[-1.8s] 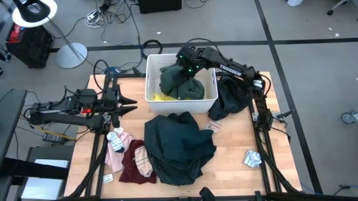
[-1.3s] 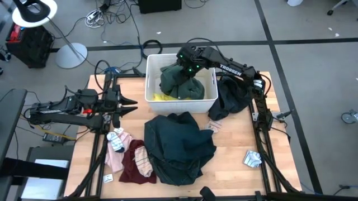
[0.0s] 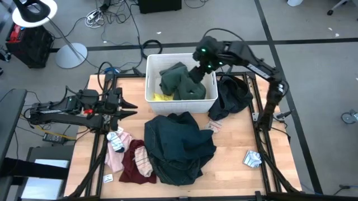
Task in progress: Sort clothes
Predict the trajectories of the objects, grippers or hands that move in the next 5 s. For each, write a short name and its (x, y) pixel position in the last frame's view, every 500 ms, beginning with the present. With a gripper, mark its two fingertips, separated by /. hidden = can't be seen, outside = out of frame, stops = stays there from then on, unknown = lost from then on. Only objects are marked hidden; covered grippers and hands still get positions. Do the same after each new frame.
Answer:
light blue striped sock: (252, 159) (252, 159) (252, 159) (252, 159) (252, 159) (252, 159) (252, 159) (252, 159) (253, 160) (246, 159) (227, 139)
robot's right gripper: (192, 75)/(197, 71) (201, 86)/(205, 81) (202, 99)/(206, 94) (208, 113)/(212, 108) (219, 136)/(225, 133) (232, 149)/(238, 148) (247, 151)/(252, 148) (254, 156)/(256, 152) (250, 161)/(251, 159) (243, 158)/(243, 158) (230, 140)/(230, 140)

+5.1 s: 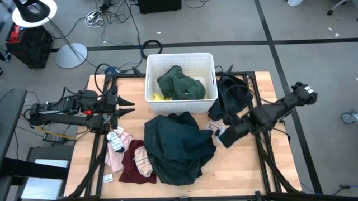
light blue striped sock: (223, 135) (203, 108) (182, 82) (179, 78) (174, 90) stops
robot's left gripper: (136, 105)/(136, 109) (136, 104)/(136, 109) (136, 104)/(136, 109) (136, 104)/(136, 109) (135, 105)/(136, 110) (135, 105)/(136, 110) (135, 105)/(136, 110) (135, 105)/(136, 110) (136, 112)/(134, 116) stops
robot's right gripper: (228, 134)/(228, 134) (208, 106)/(208, 106) (186, 77)/(186, 77) (179, 77)/(179, 77) (176, 95)/(176, 95) (176, 87)/(179, 85) (183, 73)/(189, 68) (186, 83)/(191, 78) (185, 90)/(190, 84) (184, 93)/(190, 88) (186, 112)/(192, 107)

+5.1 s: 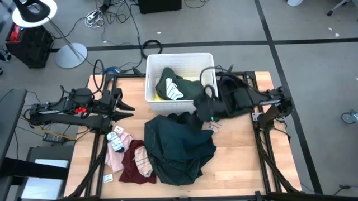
robot's left gripper: (135, 110)/(134, 115) (139, 118)/(138, 121) (150, 118)/(150, 118) (162, 124)/(162, 124) (166, 126)/(166, 128) (168, 116)/(169, 123) (161, 122)/(161, 128) (150, 124)/(150, 130) (153, 123)/(153, 129) (152, 128)/(152, 129) (154, 129)/(154, 130)
robot's right gripper: (189, 118)/(194, 113) (202, 133)/(209, 128) (215, 141)/(217, 137) (228, 132)/(228, 131) (224, 140)/(224, 140) (223, 139)/(223, 139) (219, 141)/(219, 141) (217, 141)/(218, 139) (215, 140)/(215, 139) (214, 141)/(215, 140) (211, 146)/(212, 142)

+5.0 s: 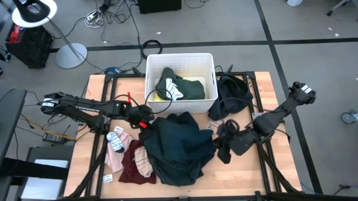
dark blue jeans: (178, 149) (179, 149) (179, 150) (179, 146) (178, 137) (177, 113) (177, 93) (178, 87) (178, 92) (175, 99) (174, 104)
robot's left gripper: (154, 129)/(154, 130) (154, 131)/(154, 131) (158, 133)/(158, 133) (162, 129)/(162, 129) (164, 116)/(164, 116) (159, 91)/(159, 91) (162, 68)/(162, 68) (165, 51)/(165, 51) (172, 62)/(172, 62) (172, 75)/(172, 75) (170, 81)/(170, 81)
robot's right gripper: (211, 146)/(212, 142) (202, 148)/(203, 139) (186, 145)/(187, 142) (186, 136)/(186, 136) (188, 115)/(188, 115) (184, 82)/(184, 82) (188, 49)/(188, 49) (193, 41)/(193, 41) (191, 60)/(192, 60) (189, 77)/(189, 77) (189, 82)/(190, 82)

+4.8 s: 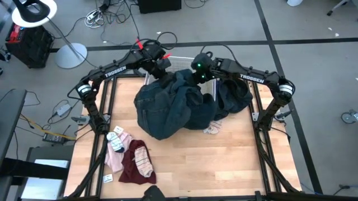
robot's left gripper: (170, 80)/(170, 80) (169, 77)/(170, 79) (163, 66)/(165, 70) (143, 64)/(144, 69) (124, 84)/(125, 87) (126, 109)/(128, 112) (131, 117)/(132, 120) (137, 118)/(138, 121) (144, 123)/(144, 126) (149, 119)/(149, 119) (157, 104)/(157, 104)
robot's right gripper: (190, 81)/(190, 81) (189, 84)/(192, 82) (198, 76)/(202, 74) (208, 86)/(211, 84) (206, 97)/(208, 94) (203, 97)/(205, 94) (203, 95)/(205, 92) (203, 95)/(205, 92) (203, 95)/(205, 92) (198, 96)/(200, 93) (190, 100)/(192, 96)

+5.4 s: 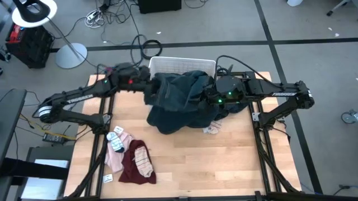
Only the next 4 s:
robot's left gripper: (168, 86)/(168, 86) (169, 75)/(169, 75) (159, 67)/(159, 67) (150, 73)/(150, 73) (135, 66)/(135, 66) (124, 62)/(124, 62) (121, 63)/(121, 63) (117, 68)/(117, 68) (119, 86)/(119, 86)
robot's right gripper: (189, 102)/(191, 98) (187, 105)/(188, 101) (172, 100)/(173, 97) (173, 84)/(173, 84) (181, 81)/(181, 81) (176, 78)/(176, 78) (173, 90)/(173, 90) (177, 98)/(177, 98) (182, 82)/(182, 82)

